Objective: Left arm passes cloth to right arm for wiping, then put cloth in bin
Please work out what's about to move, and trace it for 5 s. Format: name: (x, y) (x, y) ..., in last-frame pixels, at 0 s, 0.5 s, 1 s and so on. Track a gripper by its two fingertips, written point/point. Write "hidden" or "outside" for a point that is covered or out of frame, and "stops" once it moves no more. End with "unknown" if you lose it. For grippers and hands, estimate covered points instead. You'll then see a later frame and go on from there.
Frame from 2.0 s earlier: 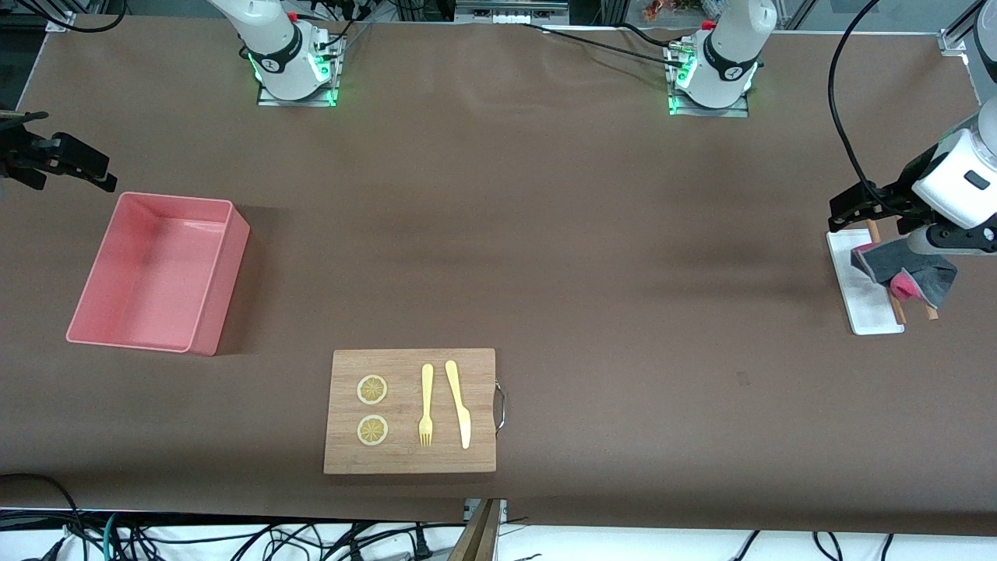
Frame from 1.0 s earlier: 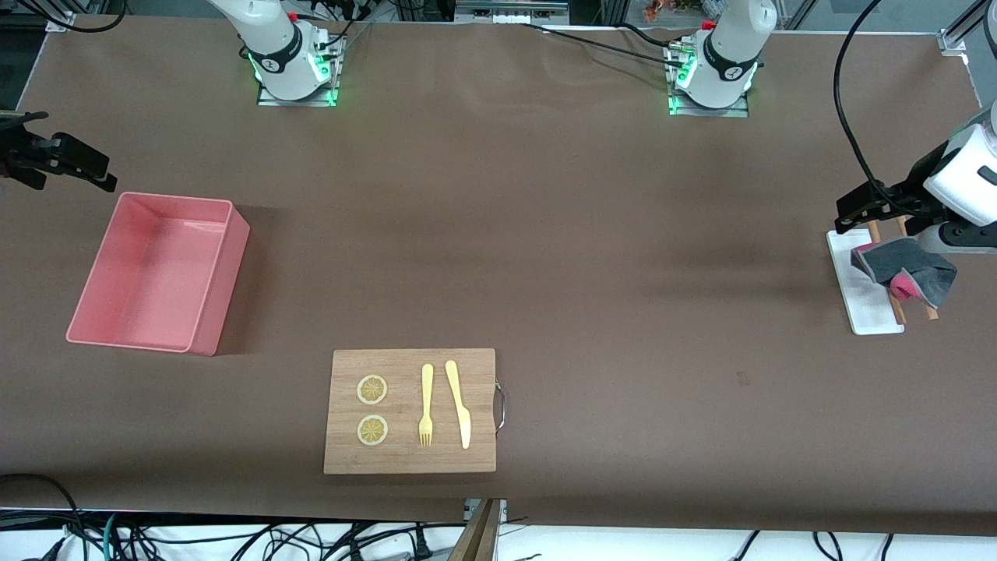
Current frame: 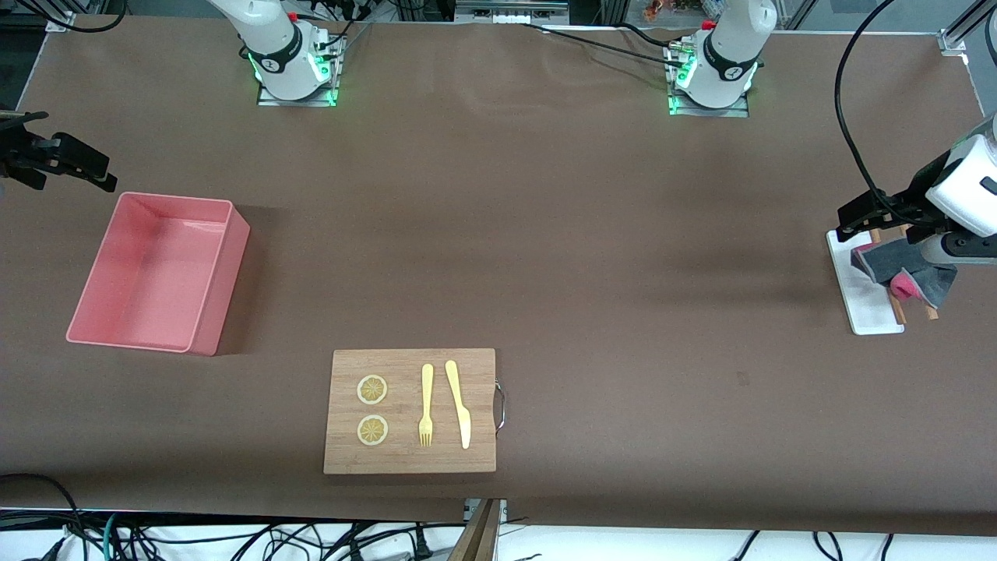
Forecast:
pink and grey cloth: (905, 271) (905, 271) (905, 271) (905, 271) (905, 271) (905, 271) (905, 271) (905, 271) (903, 268) (901, 264) (857, 275)
robot's left gripper: (841, 236)/(905, 236) (839, 237)/(903, 238) (832, 240)/(895, 242) (835, 258)/(897, 261) (881, 279)/(933, 280) (893, 304)/(944, 308) (902, 300)/(951, 304) (901, 300)/(933, 303) (905, 295)/(916, 296) (908, 282)/(908, 282) (912, 262)/(913, 262)

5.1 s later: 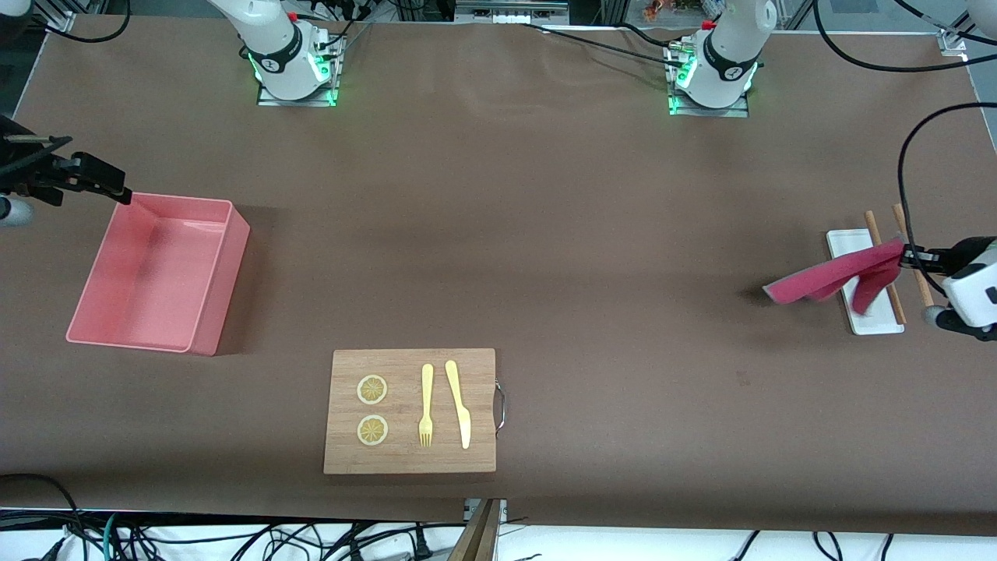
pink and grey cloth: (846, 277) (698, 260) (562, 243) (458, 226) (470, 237) (459, 236) (457, 235) (461, 235) (462, 237) (462, 242) (456, 247)
robot's left gripper: (905, 260)/(906, 260) (773, 258)/(774, 258) (571, 203)/(572, 203) (456, 187)/(457, 186) (460, 201)/(461, 200) (455, 197)/(455, 196) (457, 199)/(458, 198) (458, 200)/(459, 199) (460, 202)/(461, 201) stops
robot's right gripper: (63, 199)/(126, 198) (93, 217)/(152, 215) (123, 226)/(178, 224) (228, 262)/(267, 276) (310, 279)/(341, 303) (368, 280)/(391, 314) (405, 279)/(426, 314) (431, 268)/(451, 304) (454, 255)/(475, 290) (473, 268)/(478, 275) (474, 276)/(474, 276)

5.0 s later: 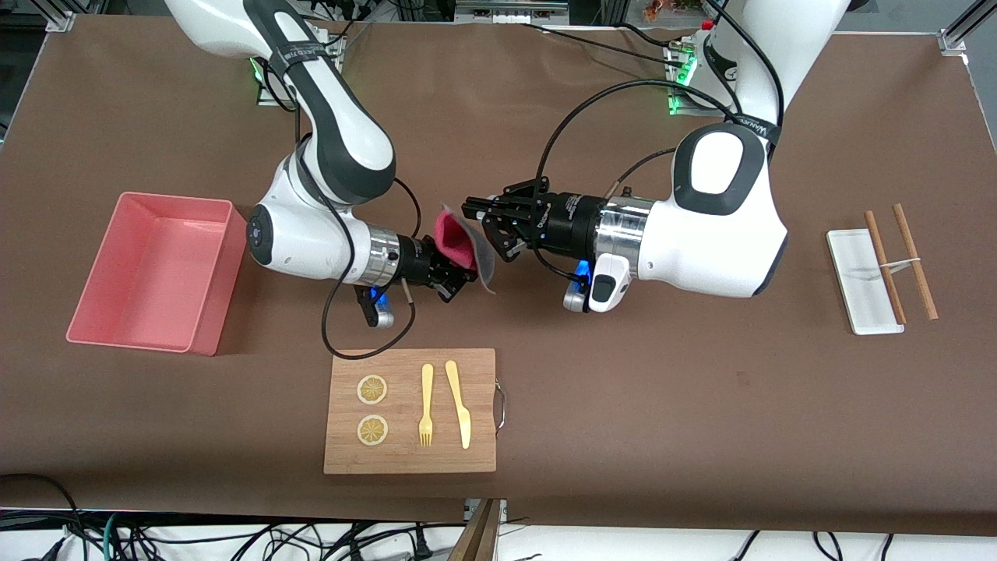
pink and grey cloth: (461, 246) (401, 255) (341, 264) (281, 272) (307, 274) (347, 289) (421, 283) (450, 276) (468, 270) (407, 274) (345, 279)
robot's left gripper: (463, 208)/(467, 202) (472, 229)/(498, 197) (541, 228)/(584, 196) (696, 223)/(744, 202) (813, 161)/(877, 160) (818, 193)/(880, 195) (818, 197)/(880, 199) (831, 202)/(894, 204) (836, 225)/(901, 228) (839, 215)/(903, 218) (843, 216)/(908, 215)
robot's right gripper: (475, 275)/(475, 276) (452, 281)/(452, 282) (354, 263)/(355, 264) (267, 254)/(268, 254) (300, 264)/(301, 264) (367, 277)/(368, 277) (444, 268)/(445, 269) (492, 255)/(493, 255) (470, 253)/(470, 253) (382, 271)/(383, 271) (299, 284)/(299, 284)

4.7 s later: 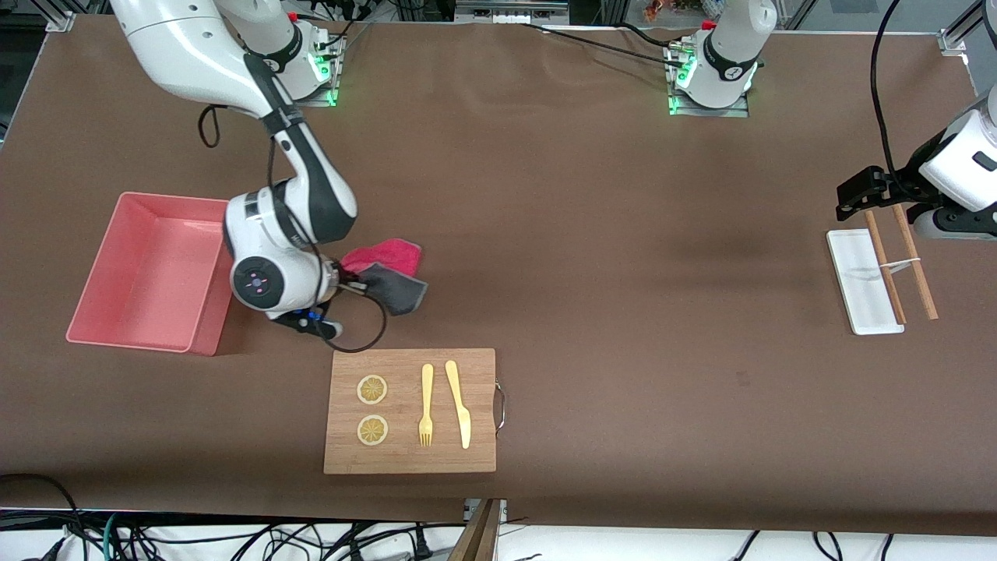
pink and grey cloth: (386, 276) (325, 281) (228, 263) (134, 240) (145, 254) (175, 273) (171, 274) stops
robot's right gripper: (351, 276)/(351, 276) (284, 284)/(285, 284) (199, 249)/(200, 250) (86, 216)/(87, 216) (103, 236)/(103, 236) (154, 259)/(155, 259) (163, 271)/(179, 269) (104, 275)/(154, 268) (92, 226)/(147, 225) (87, 183)/(152, 178) (61, 165)/(129, 164)

